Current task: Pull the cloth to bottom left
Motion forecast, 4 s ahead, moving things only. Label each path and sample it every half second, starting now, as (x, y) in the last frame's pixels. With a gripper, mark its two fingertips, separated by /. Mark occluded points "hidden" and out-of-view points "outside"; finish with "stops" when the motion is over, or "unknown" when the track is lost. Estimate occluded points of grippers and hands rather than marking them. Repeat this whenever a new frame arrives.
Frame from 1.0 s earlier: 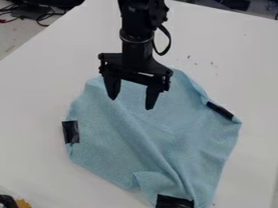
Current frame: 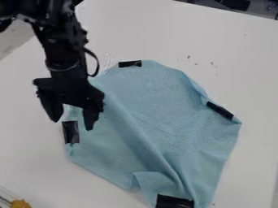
light blue cloth with black tape: (153, 132) (152, 133) (152, 135) (152, 136) (137, 138) (125, 138) (107, 140) (106, 141) (104, 142)
black robot gripper: (56, 122)/(89, 130) (60, 122)/(85, 129) (65, 123)/(82, 128) (70, 124)/(79, 127) (53, 114)/(63, 116) (40, 124)/(50, 127) (21, 135)/(31, 137) (14, 131)/(36, 134) (7, 128)/(42, 132)

